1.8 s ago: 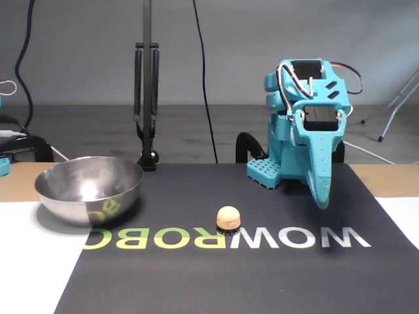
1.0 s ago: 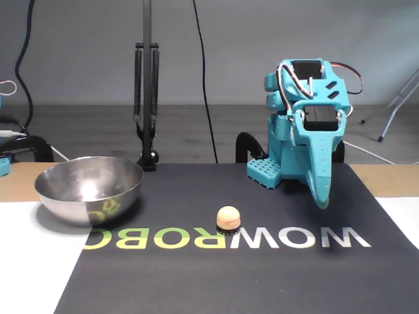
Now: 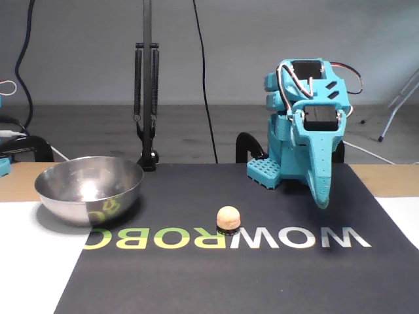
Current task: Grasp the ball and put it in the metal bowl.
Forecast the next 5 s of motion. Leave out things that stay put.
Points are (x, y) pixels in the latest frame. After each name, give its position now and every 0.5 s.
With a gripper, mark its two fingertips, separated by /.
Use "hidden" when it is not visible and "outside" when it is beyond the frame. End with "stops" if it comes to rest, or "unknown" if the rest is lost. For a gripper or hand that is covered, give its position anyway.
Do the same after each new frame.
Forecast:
gripper: (323, 202)/(323, 202) (323, 202)/(323, 202) (323, 202)/(323, 202) (325, 202)/(325, 202) (325, 203)/(325, 203) (321, 189)/(321, 189) (319, 148)/(319, 148) (322, 136)/(322, 136) (310, 159)/(310, 159) (293, 159)/(293, 159) (282, 165)/(282, 165)

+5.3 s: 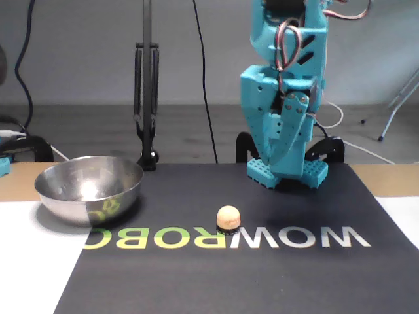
gripper: (271, 165)/(271, 165) (257, 164)/(257, 164) (249, 190)/(249, 190) (238, 196)/(238, 196) (238, 198)/(263, 204) (238, 199)/(268, 205) (234, 199)/(274, 209) (230, 200)/(271, 210) (231, 199)/(278, 211) (227, 198)/(273, 211) (213, 197)/(256, 211)

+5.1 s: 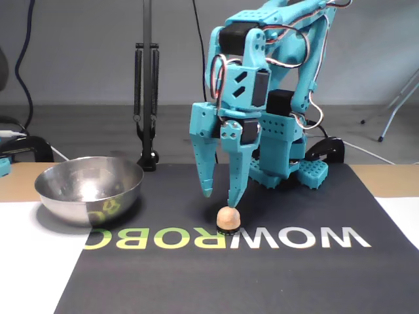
gripper: (209, 197)/(252, 212) (213, 200)/(255, 214) (214, 210)/(257, 225) (218, 214)/(260, 229) (213, 216)/(256, 231) (214, 217)/(256, 232) (216, 218)/(258, 232) (214, 223)/(256, 238) stops

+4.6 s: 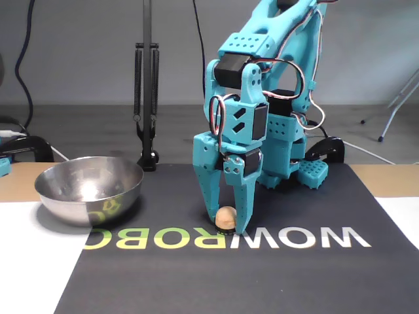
tan ball with black base: (227, 220) (226, 220) (225, 220) (225, 220) (223, 209) (218, 183) (212, 156) (199, 140) (194, 137) (194, 137) (181, 140)
gripper: (216, 224)/(259, 239) (216, 224)/(259, 239) (216, 225)/(252, 237) (216, 225)/(252, 237) (216, 224)/(251, 236) (212, 214)/(248, 227) (206, 163)/(241, 174) (196, 146)/(228, 156) (191, 142)/(206, 156) (195, 143)/(191, 157) (192, 141)/(176, 154)

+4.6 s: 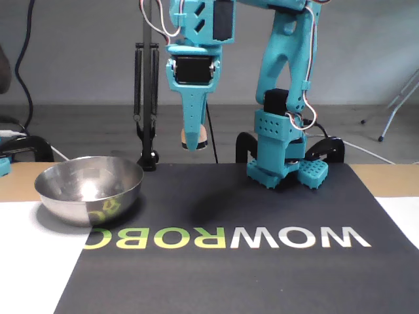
tan ball with black base: (194, 137) (177, 141) (161, 146) (143, 151) (124, 157) (104, 163) (96, 165) (96, 165) (100, 198) (83, 207) (88, 209)
gripper: (196, 143)/(191, 157) (192, 141)/(170, 153) (178, 155)/(144, 167) (147, 158)/(109, 166) (114, 165)/(73, 171) (103, 173)/(63, 179) (103, 173)/(63, 178) (103, 173)/(63, 178) (103, 172)/(54, 179) (103, 172)/(54, 179) (104, 172)/(57, 179)

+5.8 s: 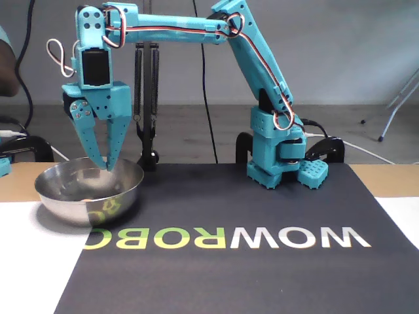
gripper: (103, 171)/(103, 171) (114, 172)/(114, 172) (145, 161)/(144, 161) (223, 156)/(223, 156) (291, 162)/(291, 162) (329, 165)/(329, 165) (333, 192)/(333, 192) (331, 190)/(331, 190) (330, 193)/(330, 192) (331, 192)/(331, 192) (325, 204)/(325, 204)

